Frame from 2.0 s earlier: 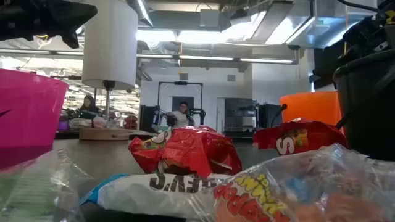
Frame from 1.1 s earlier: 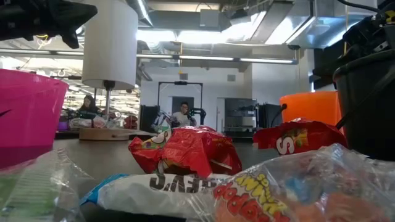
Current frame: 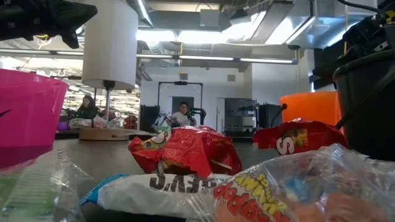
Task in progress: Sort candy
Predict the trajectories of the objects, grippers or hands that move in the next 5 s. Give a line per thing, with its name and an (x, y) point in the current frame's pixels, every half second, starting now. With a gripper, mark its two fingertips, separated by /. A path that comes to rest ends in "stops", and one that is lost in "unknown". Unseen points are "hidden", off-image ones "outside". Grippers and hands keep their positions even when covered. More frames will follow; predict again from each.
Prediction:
left gripper: (97, 9)/(97, 12) (97, 9)/(97, 12) (98, 11)/(98, 14) (100, 16)/(101, 20) (97, 4)/(98, 8) outside outside outside outside outside (35, 36)/(41, 38)

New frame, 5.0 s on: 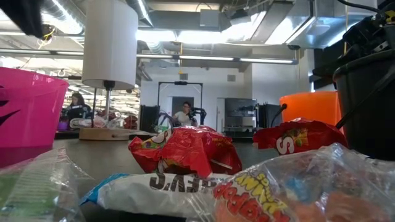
pink jack-o'-lantern bucket: (30, 107) (30, 107) (33, 107) (38, 108) stops
left gripper: (35, 36)/(41, 38) (42, 73)/(50, 73) (61, 91)/(69, 91) (78, 85)/(84, 86) (91, 44)/(95, 45) outside outside outside outside outside outside

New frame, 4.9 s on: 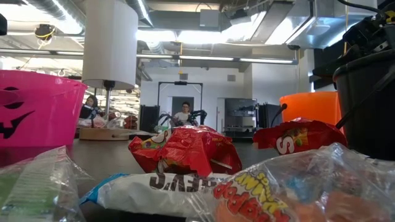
right gripper: (313, 71)/(313, 74) (313, 71)/(313, 74) (313, 71)/(313, 74) (313, 71)/(313, 74) (313, 71)/(313, 74) (313, 71)/(313, 74) (313, 71)/(313, 74) (313, 71)/(313, 74) (313, 71)/(313, 74) (310, 72)/(311, 75) (307, 61)/(308, 64)

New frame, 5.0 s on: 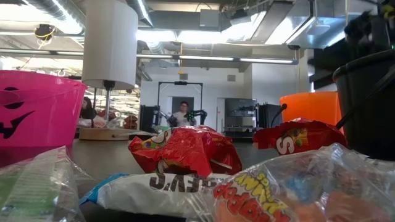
right gripper: (307, 61)/(308, 64) (340, 26)/(343, 28) (344, 10)/(347, 13) (290, 10)/(293, 13) (236, 41)/(239, 44) (217, 101)/(221, 102) (218, 129)/(221, 129) (220, 134)/(223, 135) (222, 139)/(225, 140) (213, 110)/(216, 112) (200, 76)/(203, 79)

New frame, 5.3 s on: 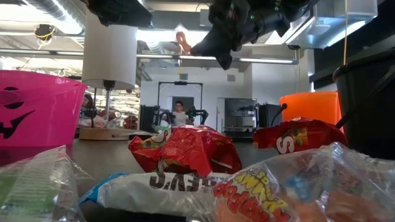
orange gummy in clear wrapper: (183, 41) (178, 13) (177, 8) (146, 20) (109, 35) (71, 49) hidden hidden hidden hidden hidden
left gripper: (152, 15)/(150, 25) (169, 6)/(168, 17) (174, 2)/(173, 8) (146, 14)/(146, 18) (111, 29)/(113, 31) (76, 44)/(79, 45) outside outside outside outside outside
right gripper: (190, 51)/(192, 54) (183, 24)/(185, 28) (182, 18)/(183, 23) (182, 18)/(183, 25) (184, 17)/(183, 29) (185, 16)/(183, 32) (189, 40)/(191, 52) (195, 70)/(200, 77) (201, 98)/(208, 101) (209, 119)/(215, 121) (218, 141)/(222, 141)

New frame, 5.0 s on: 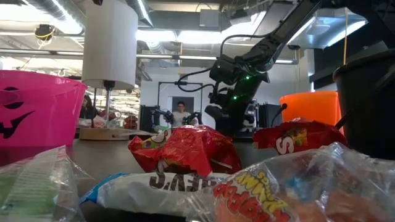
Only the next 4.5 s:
small red candy packet: hidden hidden (233, 68) (300, 57) hidden hidden hidden hidden hidden hidden
right gripper: (218, 141)/(222, 141) (217, 133)/(220, 134) (231, 68)/(235, 70) (301, 54)/(305, 55) (275, 55)/(281, 58) (249, 56)/(256, 61) (222, 66)/(229, 72) (196, 105)/(204, 110) (197, 118)/(204, 122) (198, 131)/(204, 134)

